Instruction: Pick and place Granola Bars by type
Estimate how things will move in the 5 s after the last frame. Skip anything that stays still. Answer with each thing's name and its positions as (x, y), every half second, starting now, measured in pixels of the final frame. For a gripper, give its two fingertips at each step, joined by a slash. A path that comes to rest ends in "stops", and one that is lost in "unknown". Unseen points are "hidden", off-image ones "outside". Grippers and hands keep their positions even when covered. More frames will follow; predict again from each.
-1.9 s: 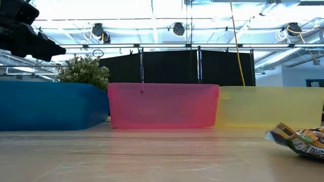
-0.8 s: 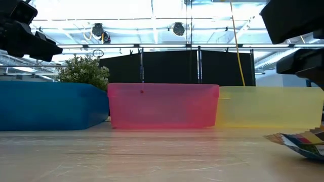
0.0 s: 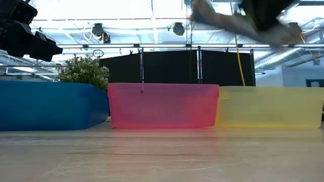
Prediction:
granola bar in orange and dark wrapper: (248, 26) (244, 64) hidden hidden hidden hidden hidden hidden hidden hidden hidden
robot's right gripper: (246, 31)/(242, 36) (229, 46)/(228, 46) (242, 99)/(241, 99) (242, 103)/(241, 103) (240, 97)/(239, 97) (225, 38)/(220, 44) outside/(284, 3) outside outside outside outside

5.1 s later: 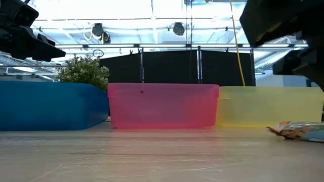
granola bar in light blue wrapper: (313, 132) (313, 132) (313, 132) (312, 132) (294, 108) (251, 50) hidden hidden hidden hidden hidden
robot's right gripper: outside outside/(314, 58) outside outside outside (272, 28)/(264, 39) (236, 70)/(235, 70) (242, 97)/(238, 96) (246, 101)/(242, 100) (247, 99)/(240, 97) (227, 55)/(226, 55)

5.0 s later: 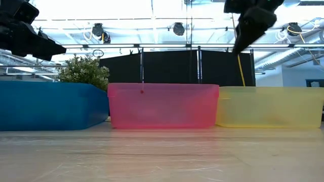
robot's left gripper: (65, 50)/(62, 49) (66, 37)/(66, 36) (63, 22)/(63, 22) (67, 26)/(67, 26) (69, 41)/(69, 41) (67, 38)/(67, 38) (69, 40)/(69, 40) (69, 39)/(69, 39) (71, 41)/(69, 40) stops
robot's right gripper: (227, 55)/(226, 55) (229, 38)/(229, 38) (243, 45)/(243, 45) (246, 44)/(246, 44) (247, 56)/(247, 56) (247, 51)/(247, 51) (249, 43)/(249, 43) (249, 36)/(249, 36) stops

